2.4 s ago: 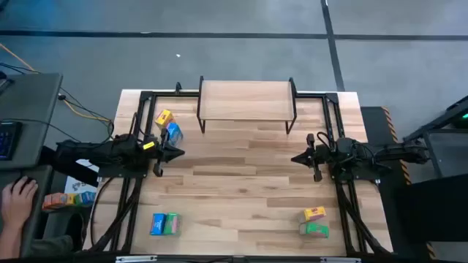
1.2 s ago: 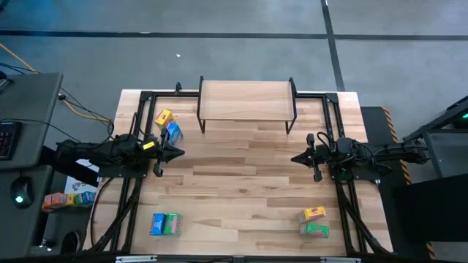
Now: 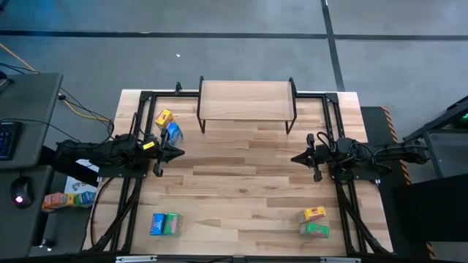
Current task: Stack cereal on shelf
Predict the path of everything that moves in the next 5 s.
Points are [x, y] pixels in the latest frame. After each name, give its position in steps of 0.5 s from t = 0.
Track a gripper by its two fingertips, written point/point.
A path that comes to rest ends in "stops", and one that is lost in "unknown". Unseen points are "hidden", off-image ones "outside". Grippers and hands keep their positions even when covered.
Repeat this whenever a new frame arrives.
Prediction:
robot's left gripper: [185, 153]/[185, 153] [185, 153]/[185, 153] [185, 153]/[185, 153] [185, 153]/[185, 153] [185, 152]/[185, 152] [182, 144]/[182, 145] [184, 125]/[186, 134] [173, 128]/[181, 136] [165, 122]/[175, 129] [166, 125]/[176, 132] [166, 129]/[176, 136]

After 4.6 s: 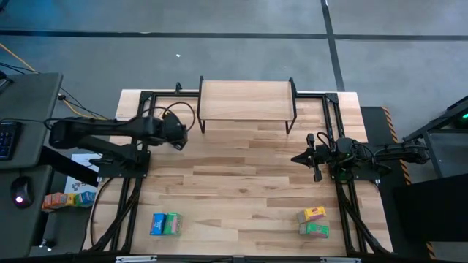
blue cereal box: hidden hidden hidden [192, 104] [205, 98] [214, 86] [213, 81] [212, 83] stops
robot's left gripper: [166, 126]/[176, 133] [166, 129]/[176, 136] [168, 132]/[174, 136] [170, 113]/[176, 119] [206, 89]/[209, 96] [214, 81]/[215, 88] [209, 80]/[211, 87] [207, 79]/[210, 86] [207, 79]/[210, 87] [207, 77]/[211, 88] [205, 64]/[212, 75]

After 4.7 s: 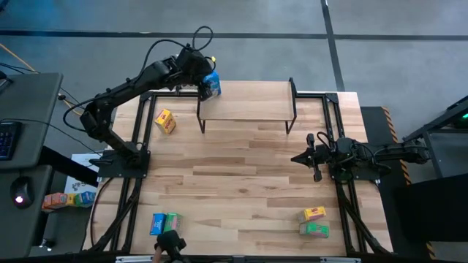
robot's left gripper: [205, 71]/[210, 82] [207, 66]/[214, 77] [211, 98]/[211, 99] [207, 91]/[207, 91] [207, 90]/[207, 90] [204, 89]/[204, 89] [196, 98]/[196, 98] [195, 127]/[195, 127] [194, 138]/[194, 138] stops
robot's right gripper: [291, 160]/[291, 160] [291, 160]/[291, 160] [291, 160]/[291, 160] [291, 160]/[291, 160] [291, 160]/[291, 160] [291, 160]/[291, 160] [291, 160]/[291, 160] [291, 160]/[291, 160] [291, 160]/[291, 160] [301, 140]/[301, 140] [300, 141]/[300, 141]

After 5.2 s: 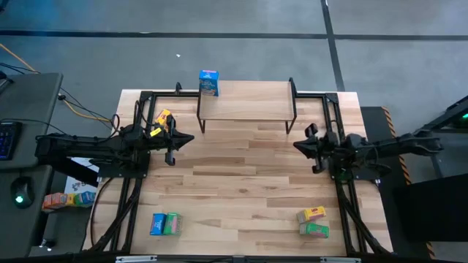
robot's left gripper: [194, 137]/[194, 137] [194, 137]/[194, 137] [194, 137]/[194, 137] [194, 137]/[194, 137] [196, 134]/[195, 144] [193, 134]/[196, 145] [160, 171]/[169, 180] [147, 205]/[158, 212] [149, 214]/[161, 221] [150, 216]/[163, 222] [151, 218]/[163, 224]
robot's right gripper: [293, 144]/[293, 144] [273, 150]/[273, 150] [267, 151]/[267, 151] stops

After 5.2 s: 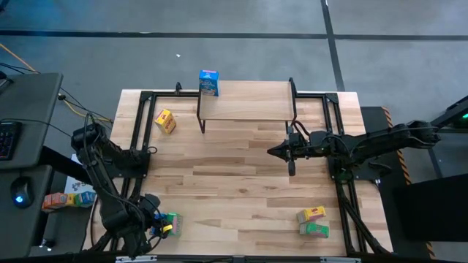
blue cereal box: [159, 224] [159, 223] [157, 214] [177, 179] [203, 137] [217, 107] [215, 99] stops
robot's left gripper: [151, 218]/[164, 224] [152, 221]/[164, 227] [155, 216]/[160, 220] [162, 179]/[166, 182] [202, 144]/[204, 149] [210, 104]/[212, 110] [211, 96]/[213, 101] [208, 96]/[210, 101] [208, 95]/[211, 103] [207, 85]/[211, 95] [215, 87]/[220, 97]

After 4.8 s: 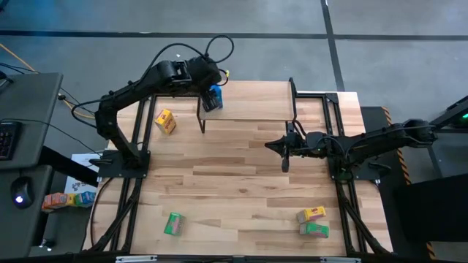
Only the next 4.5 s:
robot's left gripper: [210, 80]/[215, 90] [225, 109]/[225, 110] [218, 113]/[218, 113] [210, 105]/[210, 105] [206, 101]/[206, 101] [206, 108]/[206, 108] [201, 135]/[201, 135] [200, 145]/[200, 145] stops

